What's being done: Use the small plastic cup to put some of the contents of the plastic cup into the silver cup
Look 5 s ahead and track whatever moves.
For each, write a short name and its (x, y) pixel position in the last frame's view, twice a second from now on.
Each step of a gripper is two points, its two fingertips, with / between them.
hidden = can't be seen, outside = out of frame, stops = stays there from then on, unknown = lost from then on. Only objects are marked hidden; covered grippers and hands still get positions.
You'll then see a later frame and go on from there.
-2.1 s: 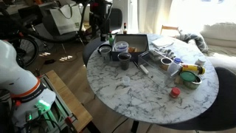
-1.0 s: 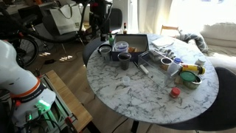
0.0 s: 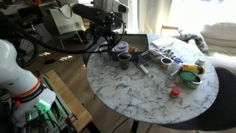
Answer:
gripper: (109, 53)/(96, 45) (111, 70)/(99, 60) (114, 79)/(104, 67) (116, 81)/(106, 69) (116, 80)/(108, 69) (116, 85)/(110, 74) (118, 88)/(113, 77) (118, 88)/(113, 77) (120, 85)/(115, 75) (121, 85)/(118, 74) (121, 84)/(120, 73)

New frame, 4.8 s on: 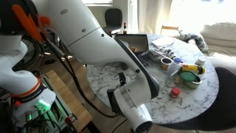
gripper: (122, 84)/(119, 74) (121, 83)/(119, 73) (120, 83)/(118, 72) (118, 83)/(116, 73) (117, 83)/(116, 76) (118, 83)/(116, 76) (118, 83)/(117, 77) (118, 81)/(118, 79) (118, 80)/(118, 80) (119, 84)/(119, 83) (118, 85)/(117, 85)

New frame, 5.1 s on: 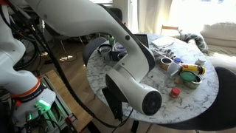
gripper: (117, 85)/(117, 85) (119, 83)/(118, 82) (118, 82)/(117, 82) (119, 68)/(118, 68) (121, 58)/(121, 58) (122, 59)/(121, 59) (121, 56)/(120, 56) (120, 57)/(120, 57) (122, 56)/(121, 56) (121, 56)/(120, 56) (120, 57)/(120, 57)

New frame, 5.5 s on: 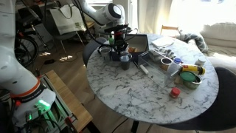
small translucent plastic cup: (125, 58) (125, 58) (125, 58) (124, 58) (123, 58) (123, 57) (122, 56) (123, 55) (123, 52) (121, 49) (116, 46)
gripper: (120, 57)/(120, 57) (121, 57)/(121, 57) (122, 57)/(122, 57) (122, 58)/(121, 58) (122, 58)/(122, 58) (122, 58)/(121, 58) (122, 57)/(121, 56) (121, 56)/(121, 56) (121, 54)/(121, 54) (119, 50)/(118, 50) (114, 47)/(114, 47)

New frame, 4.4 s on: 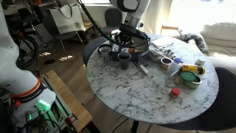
small translucent plastic cup: (122, 50) (117, 46) (110, 43) (106, 47) (106, 49) (107, 49) (107, 49) (107, 48) (107, 48) stops
gripper: (120, 51)/(119, 51) (115, 47)/(115, 47) (109, 46)/(109, 46) (105, 49)/(105, 49) (106, 50)/(106, 50) (107, 49)/(106, 49) (106, 48)/(106, 48) (105, 48)/(105, 48) (105, 47)/(105, 47) (105, 46)/(104, 46) (103, 46)/(103, 46)

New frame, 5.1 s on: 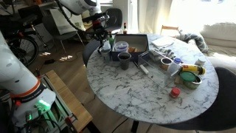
small translucent plastic cup: (107, 46) (107, 45) (108, 44) (108, 43) (106, 39) (104, 40) (109, 49) (112, 54) (112, 52) (112, 50) hidden
gripper: (103, 46)/(102, 46) (104, 45)/(103, 45) (104, 43)/(104, 43) (103, 43)/(103, 43) (101, 38)/(101, 38) (97, 41)/(96, 41) (98, 53)/(98, 52) (102, 60)/(102, 59) (102, 59)/(102, 58) (99, 57)/(99, 56) (99, 63)/(99, 62)

